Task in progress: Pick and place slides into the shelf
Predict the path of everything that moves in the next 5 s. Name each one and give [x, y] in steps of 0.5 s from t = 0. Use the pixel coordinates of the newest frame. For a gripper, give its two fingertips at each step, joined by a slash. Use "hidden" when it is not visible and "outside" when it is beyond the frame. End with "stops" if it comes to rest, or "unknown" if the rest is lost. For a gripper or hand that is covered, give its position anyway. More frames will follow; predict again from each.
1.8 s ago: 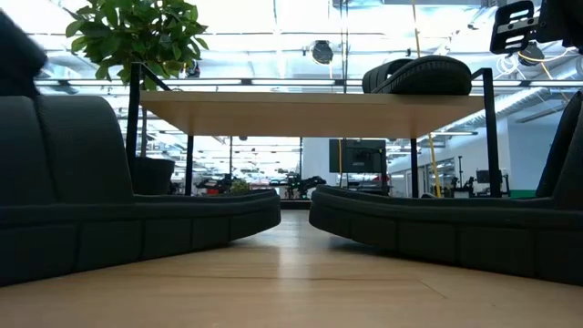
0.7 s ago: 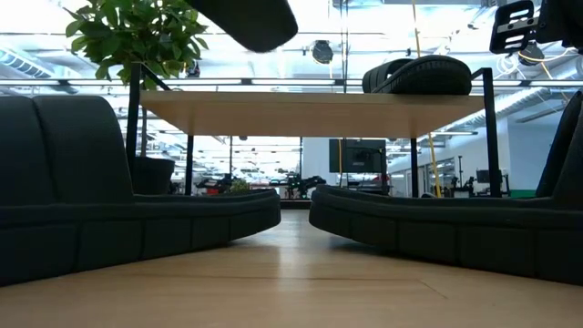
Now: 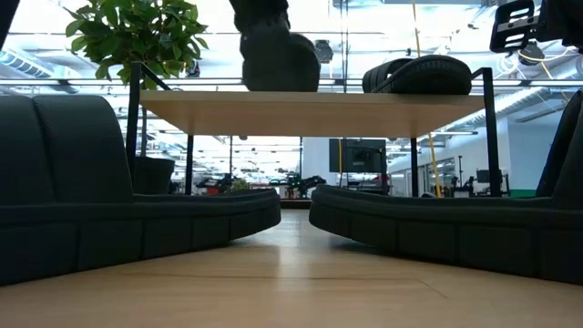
black slide sandal: [282, 64] [304, 68] [304, 71] [308, 80] [312, 83] [316, 78] [319, 70] [320, 69] [320, 63] [323, 57] [325, 62]
black slide sandal: [418, 77] [418, 77] [418, 77] [417, 79] [421, 79] [430, 73] [442, 63] [445, 60] [447, 58] stops
wooden shelf with black frame: [312, 126] [312, 126] [312, 126] [312, 127] [315, 127] [320, 124] [327, 120] [330, 119] stops
robot's left gripper: [286, 70]/[286, 71] [310, 74]/[310, 74] [299, 83]/[299, 84] [308, 102]/[309, 103] [313, 101]/[316, 107] [311, 91]/[317, 107] [319, 84]/[326, 95] [315, 73]/[326, 94] [319, 61]/[329, 83] [321, 41]/[332, 51] [323, 3]/[331, 14]

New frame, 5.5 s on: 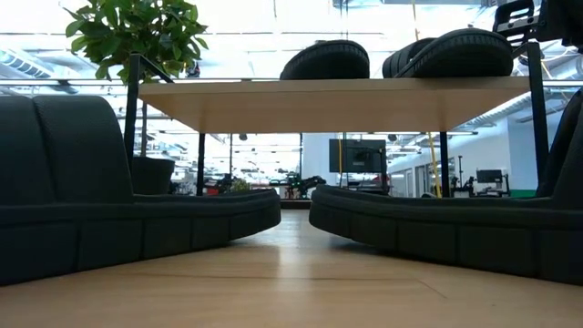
black slide sandal: [448, 56] [448, 56] [448, 56] [448, 56] [448, 56] [448, 56] [448, 56] [447, 57] [443, 63] [437, 67] [435, 68]
robot's left gripper: outside outside outside outside outside outside outside outside outside outside [139, 2]/[138, 2]
robot's right gripper: outside outside outside outside outside outside outside [477, 20]/[477, 20] [445, 48]/[445, 48] [449, 13]/[449, 13] outside

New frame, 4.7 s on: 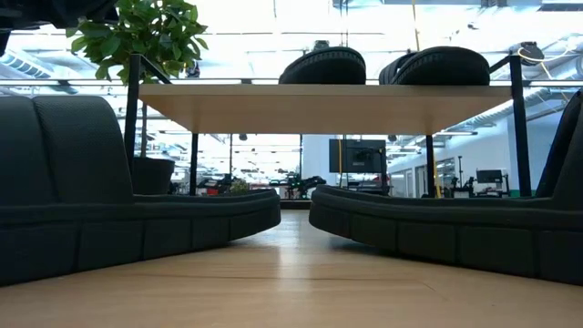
black slide sandal: [474, 217] [474, 217] [474, 217] [474, 217] [474, 217] [474, 217] [474, 217] [474, 217] [474, 217] [470, 203] [464, 180]
robot's left gripper: outside [157, 16]/[157, 16] [158, 30]/[158, 30] [152, 34]/[149, 34] [150, 31]/[148, 31] [151, 32]/[148, 31] [151, 37]/[147, 36] [152, 38]/[148, 37] [153, 43]/[150, 42] stops
robot's right gripper: outside outside outside outside outside outside outside outside outside outside outside/[517, 115]

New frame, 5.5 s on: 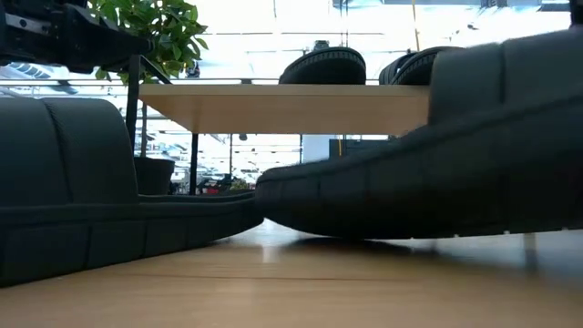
black slide sandal: [457, 157] [446, 120] [456, 150] [447, 182] [455, 195] [470, 204] [470, 204] [471, 204] stops
robot's right gripper: [555, 119]/[553, 118] [550, 46]/[549, 45] [473, 121]/[473, 121] [463, 184]/[462, 182] [508, 208]/[498, 199] [574, 116]/[531, 111] outside outside/[581, 243] outside outside [565, 34]/[507, 50]

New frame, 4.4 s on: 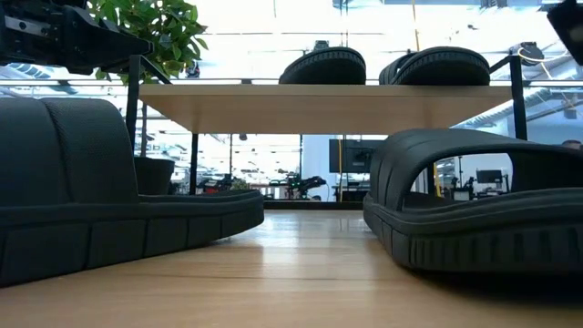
robot's left gripper: [152, 50]/[149, 49] [152, 51]/[149, 50] [152, 52]/[148, 51] [152, 52]/[148, 52] [152, 52]/[148, 51] outside outside outside outside outside outside
robot's right gripper: outside outside/[525, 64] [482, 110]/[455, 108] outside outside/[546, 84] outside outside outside outside outside outside

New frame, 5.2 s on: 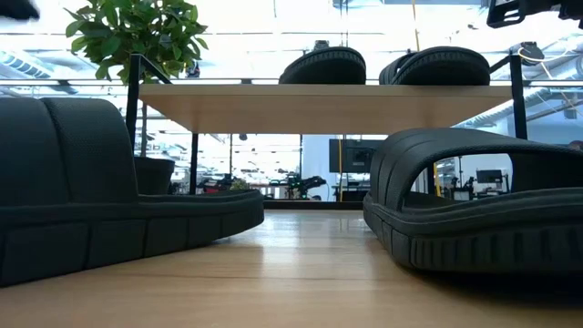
black slide sandal: [97, 199] [97, 199] [97, 199] [99, 199] [119, 200] [131, 137] [194, 122] [236, 163] [249, 176] [247, 187] [244, 199]
robot's left gripper: [39, 17]/[25, 20] [5, 56]/outside outside [5, 101]/outside [134, 110]/[70, 185] [172, 124]/[170, 128] [236, 93]/[236, 93] [259, 160]/[259, 161] [263, 169]/[263, 169] [260, 174]/[260, 190] [274, 137]/[273, 173]

